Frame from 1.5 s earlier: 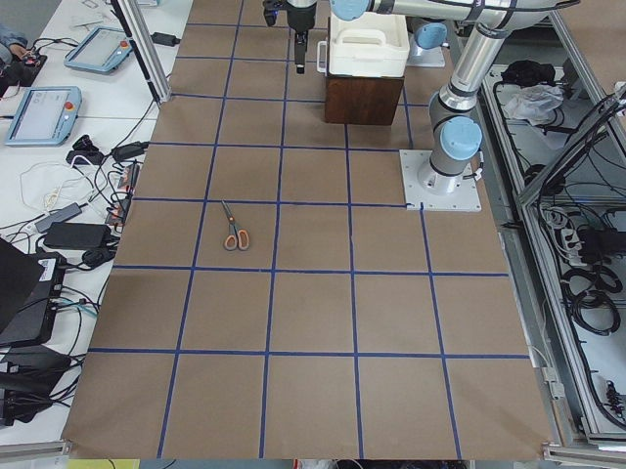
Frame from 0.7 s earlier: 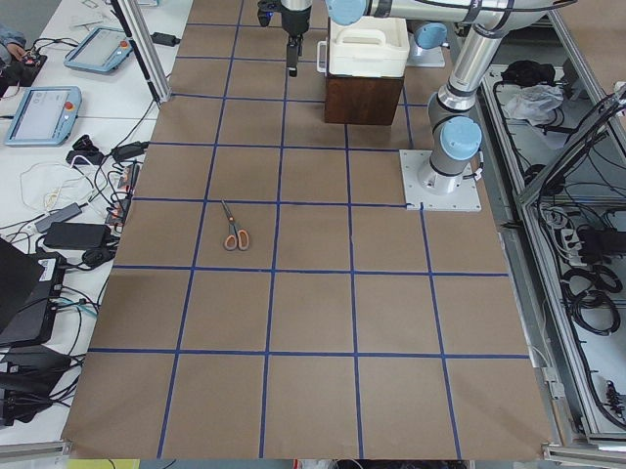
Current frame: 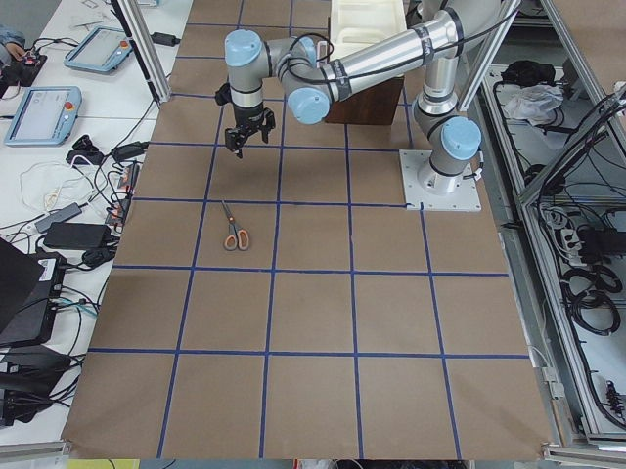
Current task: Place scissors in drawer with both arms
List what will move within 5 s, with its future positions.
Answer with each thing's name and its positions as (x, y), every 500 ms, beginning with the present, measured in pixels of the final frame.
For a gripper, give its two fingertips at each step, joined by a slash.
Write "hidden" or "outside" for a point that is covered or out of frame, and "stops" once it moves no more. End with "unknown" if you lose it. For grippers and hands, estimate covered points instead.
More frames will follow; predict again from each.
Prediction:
robot's left gripper: (243, 155)/(266, 140) (213, 188)/(242, 183) (211, 205)/(239, 205) (214, 218)/(241, 215) (219, 226)/(245, 222) (222, 229)/(247, 225) (224, 229)/(248, 226) (229, 229)/(243, 227) (229, 226)/(239, 225) (231, 222)/(235, 221) (224, 223)/(241, 221)
robot's right gripper: outside (287, 3)/outside (288, 27)/(310, 19) (289, 45)/(311, 39) (292, 57)/(314, 51) (294, 61)/(316, 55) (297, 61)/(318, 55) (298, 60)/(319, 54) (302, 64)/(323, 56) (303, 67)/(324, 59) (303, 69)/(323, 61)

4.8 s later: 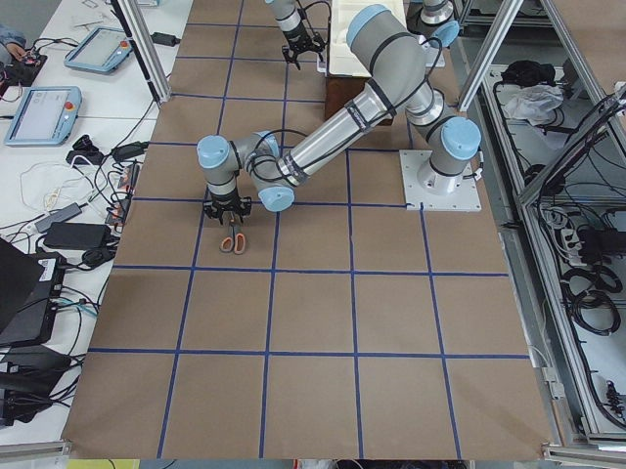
orange-handled scissors: (233, 232) (233, 232) (233, 232) (233, 232) (233, 232) (233, 232) (232, 230) (232, 214) (235, 186) (241, 158) (248, 139)
wooden drawer with white handle: (347, 63) (344, 63) (342, 63) (339, 63) (335, 63) (331, 63) (327, 63) (324, 63) (320, 63) (316, 63) (312, 63)
robot's left gripper: (225, 222)/(241, 221) (221, 224)/(246, 222) (223, 227)/(246, 225) (225, 229)/(246, 227) (229, 230)/(242, 228) (231, 229)/(240, 228) (230, 227)/(239, 226) (230, 212)/(239, 211) (232, 184)/(241, 183) (238, 156)/(247, 156) (244, 133)/(254, 134)
robot's right gripper: (303, 69)/(323, 61) (303, 70)/(324, 61) (301, 70)/(321, 62) (292, 69)/(314, 61) (289, 68)/(310, 61) (282, 68)/(304, 61) (279, 68)/(301, 62) (275, 69)/(297, 63) (271, 71)/(292, 64) (268, 69)/(290, 63) (265, 70)/(286, 64)

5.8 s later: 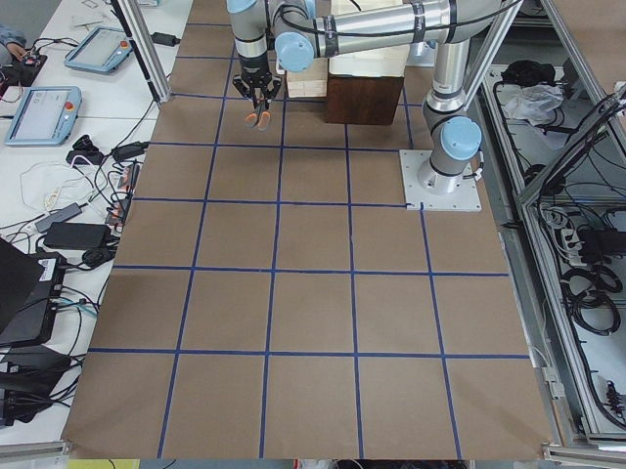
orange-handled scissors: (259, 109) (269, 97) (279, 85) (286, 77) (293, 70) (294, 72) (293, 68) (290, 59) (292, 56) (295, 56) (298, 56)
robot's left gripper: (258, 107)/(268, 107) (265, 96)/(275, 95) (278, 84)/(287, 84) (287, 73)/(297, 73) (290, 71)/(300, 71) (292, 72)/(301, 72) (291, 72)/(300, 71) (288, 58)/(297, 57) (290, 54)/(298, 53) (292, 55)/(300, 55) (297, 56)/(304, 56)
robot's right gripper: (260, 67)/(281, 61) (259, 67)/(280, 61) (258, 66)/(279, 60) (257, 66)/(279, 60) (255, 62)/(277, 57) (253, 36)/(276, 30) (261, 4)/outside outside outside outside outside

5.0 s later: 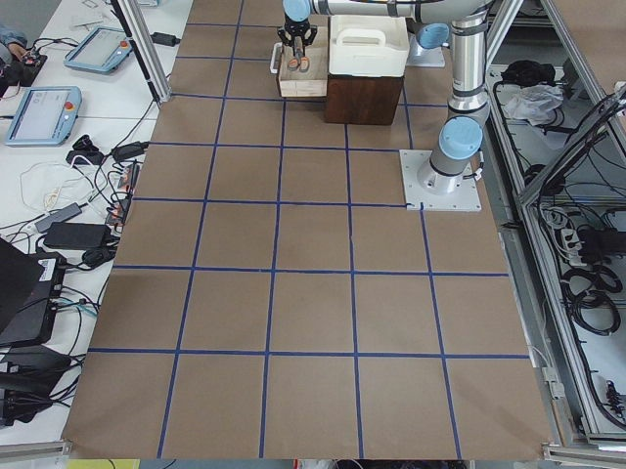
orange-handled scissors: (298, 56) (301, 59) (303, 62) (304, 65) (304, 68) stops
robot's left gripper: (296, 56)/(304, 56) (300, 61)/(308, 60) (301, 63)/(309, 62) (302, 67)/(310, 66) (301, 69)/(309, 69) (300, 70)/(312, 69) (294, 67)/(316, 64) (286, 49)/(309, 46) (284, 43)/(306, 35) (286, 53)/(298, 37) (297, 64)/(301, 44)

